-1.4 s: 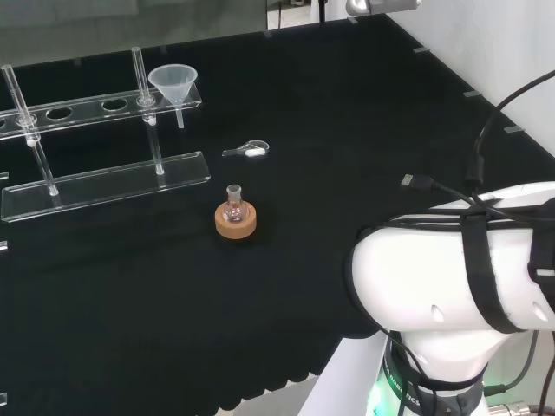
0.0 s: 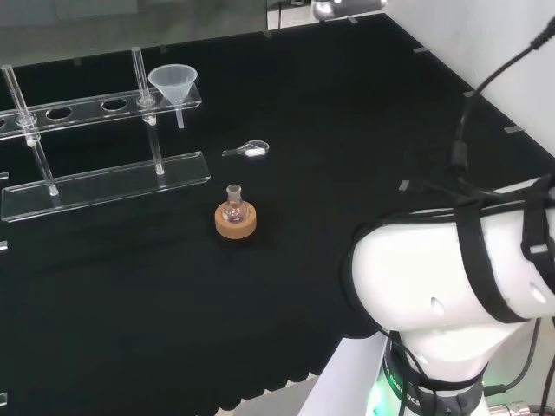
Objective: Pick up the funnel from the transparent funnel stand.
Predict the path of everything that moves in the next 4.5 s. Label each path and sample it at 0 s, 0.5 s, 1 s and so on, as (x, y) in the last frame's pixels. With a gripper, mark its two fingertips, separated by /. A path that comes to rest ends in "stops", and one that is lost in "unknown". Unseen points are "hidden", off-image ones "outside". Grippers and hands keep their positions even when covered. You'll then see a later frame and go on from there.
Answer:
robot gripper: outside outside (181, 20)/(228, 10) (158, 36)/(205, 22) (146, 59)/(191, 42) (146, 79)/(188, 61) (149, 91)/(190, 70) (150, 98)/(190, 77) (152, 102)/(189, 81) (152, 104)/(185, 87)

